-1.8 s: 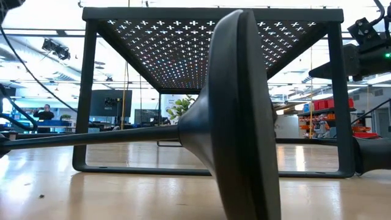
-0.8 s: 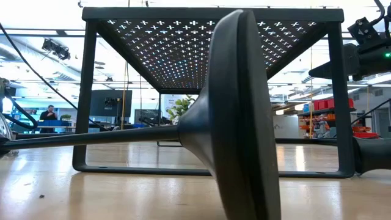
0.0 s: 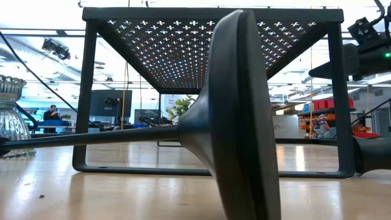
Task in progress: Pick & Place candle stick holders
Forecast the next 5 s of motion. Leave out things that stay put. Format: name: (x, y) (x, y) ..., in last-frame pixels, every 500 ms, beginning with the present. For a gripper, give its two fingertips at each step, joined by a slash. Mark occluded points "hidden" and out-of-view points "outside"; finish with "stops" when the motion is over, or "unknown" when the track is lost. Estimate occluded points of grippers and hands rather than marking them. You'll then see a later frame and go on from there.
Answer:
ribbed glass candle holder: (7, 117) (7, 117) (7, 117) (13, 104) (42, 65) (94, 32) hidden hidden hidden hidden hidden
robot's left gripper: (18, 94)/(0, 90) (33, 95)/(16, 90) (41, 102)/(33, 100) (44, 96)/(38, 94) (75, 49)/(71, 44) (120, 16)/(119, 10) (160, 28)/(160, 21) (187, 47)/(188, 42) (188, 57)/(190, 53) (186, 61)/(191, 52) (183, 47)/(187, 37)

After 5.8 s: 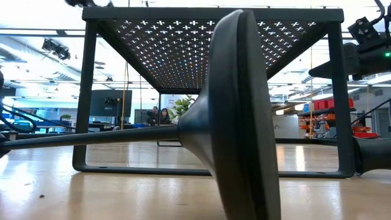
robot's left gripper: (125, 22)/outside outside outside outside outside outside outside outside outside outside outside

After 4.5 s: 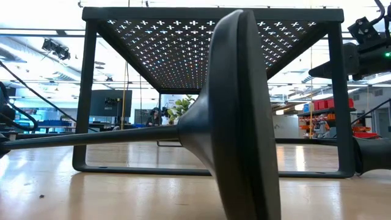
black candlestick holder: hidden (134, 2) (139, 5) (144, 6) (148, 5) (156, 6) stops
robot's left gripper: outside outside outside outside outside outside outside outside outside (17, 78)/outside (23, 117)/outside

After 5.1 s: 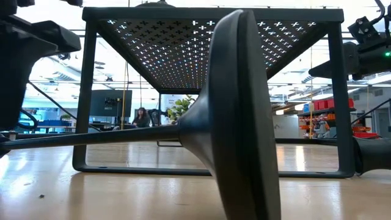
black candlestick holder: (211, 124) (211, 124) (211, 131) (174, 134) (103, 112) (92, 45) hidden hidden hidden hidden hidden
robot's left gripper: (30, 117)/outside (25, 126)/outside (6, 152)/outside outside outside outside outside outside outside outside outside
robot's right gripper: (308, 73)/(311, 74) (308, 73)/(311, 74) (308, 73)/(311, 74) (308, 73)/(311, 74) (308, 73)/(311, 74) (308, 73)/(311, 74) (305, 66)/(306, 68) (329, 7)/(318, 20) (327, 3)/(316, 17) outside outside

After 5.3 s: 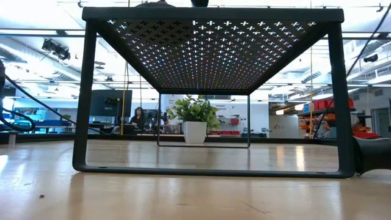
black candlestick holder: (200, 2) (199, 2) (199, 2) (198, 2) (194, 2) (190, 2) (188, 2) (190, 3) (192, 3) hidden hidden
robot's left gripper: outside (121, 2)/outside (123, 3)/outside (123, 2)/outside (123, 2)/outside (123, 1)/outside (123, 1)/outside (122, 2)/outside (125, 8)/outside (128, 1)/outside outside
robot's right gripper: outside outside outside outside (174, 12)/(177, 3) (171, 11)/(174, 3) (167, 16)/(170, 9) (165, 20)/(165, 19) (169, 23)/(169, 23) (175, 13)/(175, 13) outside

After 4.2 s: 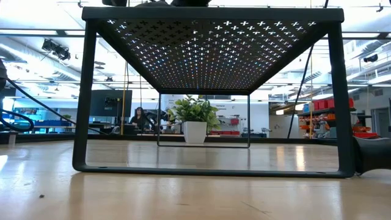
black candlestick holder: (192, 3) hidden hidden hidden hidden hidden hidden (233, 1) (233, 4) stops
robot's left gripper: (125, 10)/outside outside outside outside outside stops
robot's right gripper: (172, 22)/(173, 22) (179, 10)/(179, 10) outside outside outside outside outside outside outside outside outside

